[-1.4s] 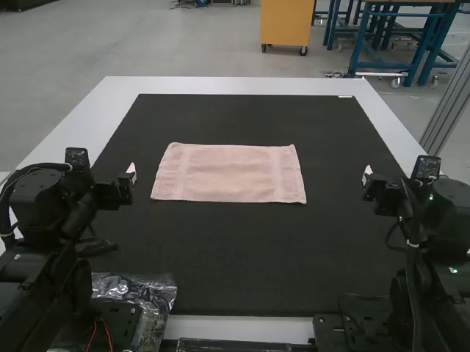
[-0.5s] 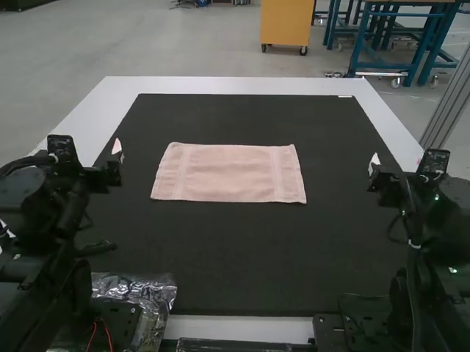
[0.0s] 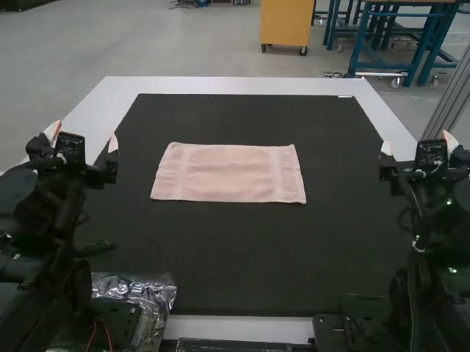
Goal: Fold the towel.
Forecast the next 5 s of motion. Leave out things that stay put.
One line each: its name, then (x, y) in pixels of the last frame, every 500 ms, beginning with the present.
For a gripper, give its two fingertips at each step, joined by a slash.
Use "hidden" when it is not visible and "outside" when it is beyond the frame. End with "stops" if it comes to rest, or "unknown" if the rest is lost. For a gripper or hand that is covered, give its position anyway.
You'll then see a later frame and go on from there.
robot's left gripper: (61, 129)/(112, 140) (41, 89)/(98, 100) (108, 115)/(145, 118) (133, 155)/(163, 154) (144, 159)/(171, 156) (148, 154)/(175, 152) (152, 161)/(177, 159) (154, 158)/(168, 158) (164, 156)/(164, 156) (164, 144)/(164, 144) (159, 142)/(159, 142)
robot's right gripper: (389, 139)/(442, 130) (396, 84)/(451, 75) (345, 134)/(378, 136) (311, 160)/(339, 161) (296, 153)/(323, 152) (289, 157)/(314, 155) (280, 159)/(304, 156) (288, 156)/(298, 155) (295, 155)/(295, 155) (299, 144)/(299, 144) (304, 148)/(304, 148)

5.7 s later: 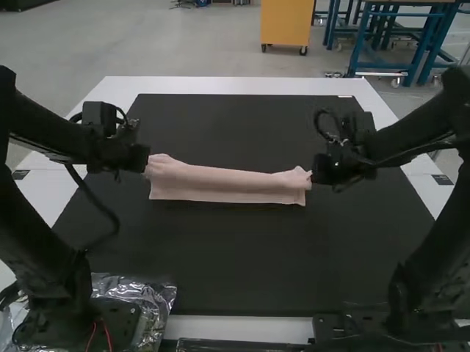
pink towel: (228, 183) (226, 196) (226, 196) (226, 196) (231, 196) (238, 195) (246, 195) (240, 194) (227, 194) (221, 195) (221, 195)
robot's left gripper: (146, 160)/(146, 160) (126, 183)/(157, 188) (117, 161)/(149, 165) (117, 160)/(149, 164) (116, 158)/(148, 162) (114, 155)/(147, 159) (109, 148)/(143, 152) (108, 152)/(142, 156) (109, 156)/(143, 160) stops
robot's right gripper: (307, 172)/(307, 172) (296, 193)/(319, 195) (292, 172)/(316, 174) (282, 186)/(306, 187) (289, 191)/(304, 192) (323, 189)/(323, 189) (318, 175)/(318, 175) (253, 175)/(253, 175) (216, 176)/(216, 176) (182, 172)/(200, 169) (211, 147)/(211, 147)

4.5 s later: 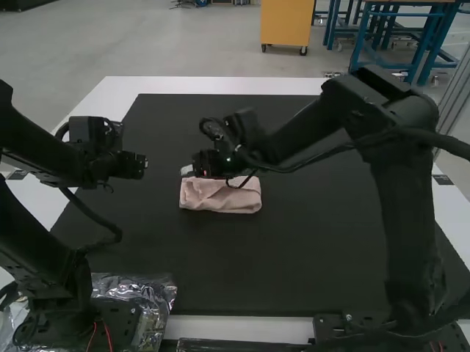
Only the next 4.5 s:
robot's left gripper: (109, 157)/(143, 161) (108, 156)/(142, 160) (109, 152)/(143, 156) (107, 136)/(142, 140) (113, 111)/(148, 115) (101, 65)/(143, 72) (55, 45)/(110, 54) outside/(61, 67) (54, 98)/(109, 106) (83, 137)/(127, 140)
robot's right gripper: (182, 172)/(200, 169) (211, 147)/(211, 147) (215, 176)/(215, 176) (213, 196)/(213, 196) (237, 126)/(239, 126) (291, 55)/(315, 59) (406, 16)/(446, 17) outside (404, 87)/(459, 86) (377, 139)/(425, 136)

